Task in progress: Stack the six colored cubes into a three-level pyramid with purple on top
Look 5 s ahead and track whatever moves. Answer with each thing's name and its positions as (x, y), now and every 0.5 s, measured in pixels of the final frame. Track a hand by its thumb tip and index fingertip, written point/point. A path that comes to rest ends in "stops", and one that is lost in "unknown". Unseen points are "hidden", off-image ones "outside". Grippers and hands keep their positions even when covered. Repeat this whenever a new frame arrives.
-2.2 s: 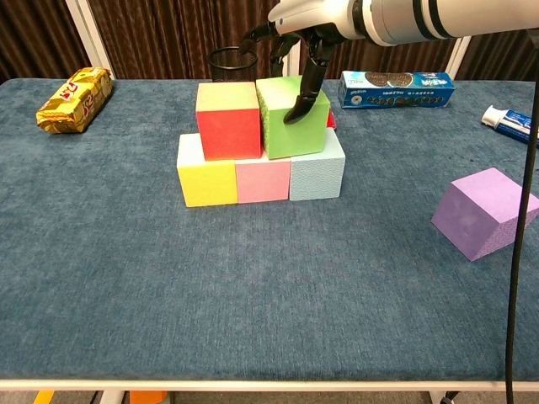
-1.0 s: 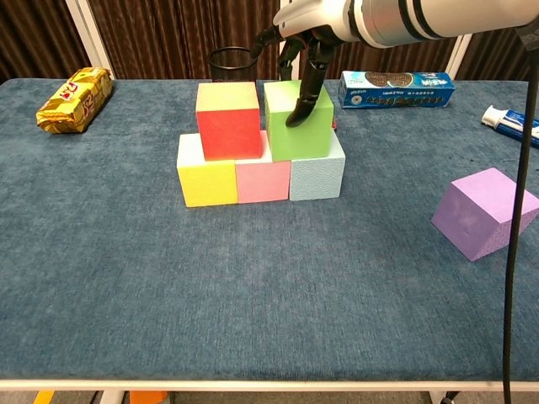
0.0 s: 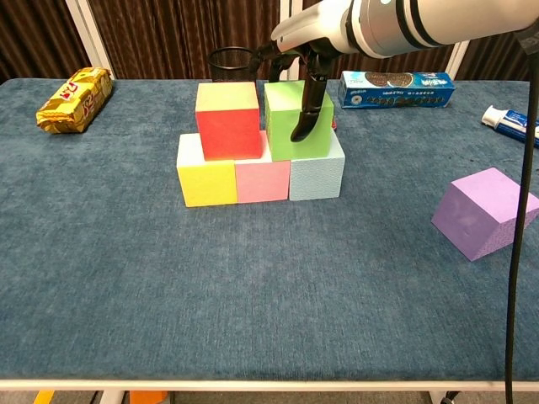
red cube: (228, 121) (228, 121) (228, 122) (225, 120) (221, 112) (223, 109) (230, 114) (232, 119) (231, 122) stops
white and black robot hand: (293, 139)/(251, 72) (284, 118)/(242, 48) (246, 117)/(206, 45) (220, 122)/(187, 51) (216, 113)/(181, 43) (221, 109)/(178, 40) (227, 114)/(180, 46) (228, 119)/(181, 52) (227, 122)/(181, 56) (228, 124)/(182, 59) (230, 125)/(184, 60)

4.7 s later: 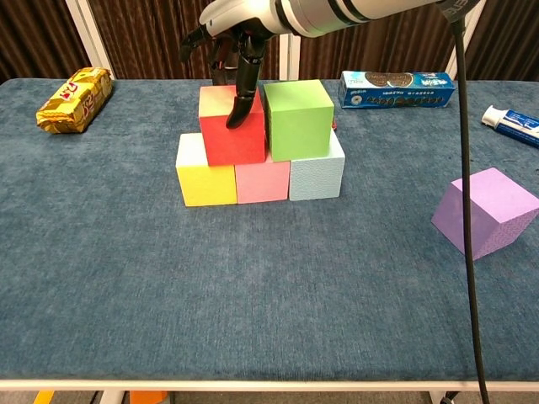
purple cube: (485, 213) (485, 213) (485, 213) (485, 213) (485, 213) (485, 213) (485, 213) (485, 213) (485, 213) (486, 213) (478, 189)
white and black robot hand: (229, 126)/(183, 61) (232, 124)/(185, 59) (234, 124)/(187, 59) (235, 125)/(188, 61) (240, 133)/(190, 72) (240, 124)/(188, 60) (386, 77)/(330, 64) (486, 129)/(426, 98) (517, 200)/(437, 131) (522, 219)/(433, 144) (511, 202)/(428, 122)

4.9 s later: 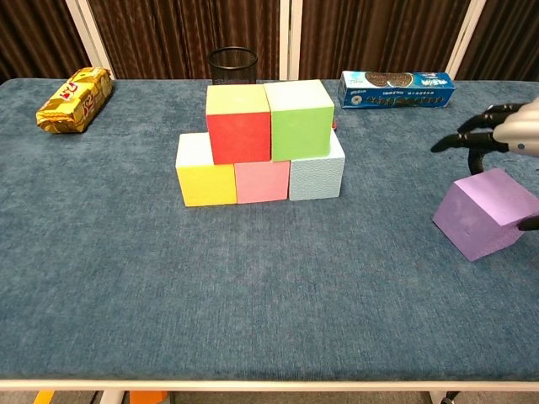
purple cube: (487, 213) (444, 91) (305, 10) (250, 39) (263, 50) (268, 53) (267, 57) (265, 61) (265, 64) (262, 62) (264, 56)
white and black robot hand: (519, 226)/(432, 151) (478, 103)/(413, 8) outside (257, 31)/(207, 0) (271, 43)/(222, 0) (274, 47)/(226, 0) (273, 51)/(226, 0) (270, 57)/(225, 0) (270, 60)/(226, 0) (265, 57)/(221, 0) (266, 52)/(225, 0)

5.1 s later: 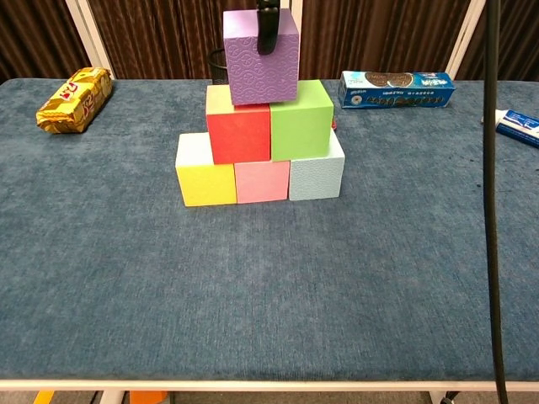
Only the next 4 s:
purple cube: (261, 56) (264, 62) (263, 61) (262, 64) stops
white and black robot hand: (264, 53)/(222, 0) (267, 59)/(227, 0) (266, 58)/(225, 0) (265, 61)/(225, 1) (265, 64)/(227, 2) (266, 66)/(227, 5) (265, 73)/(223, 15) (312, 22)/(267, 3) outside

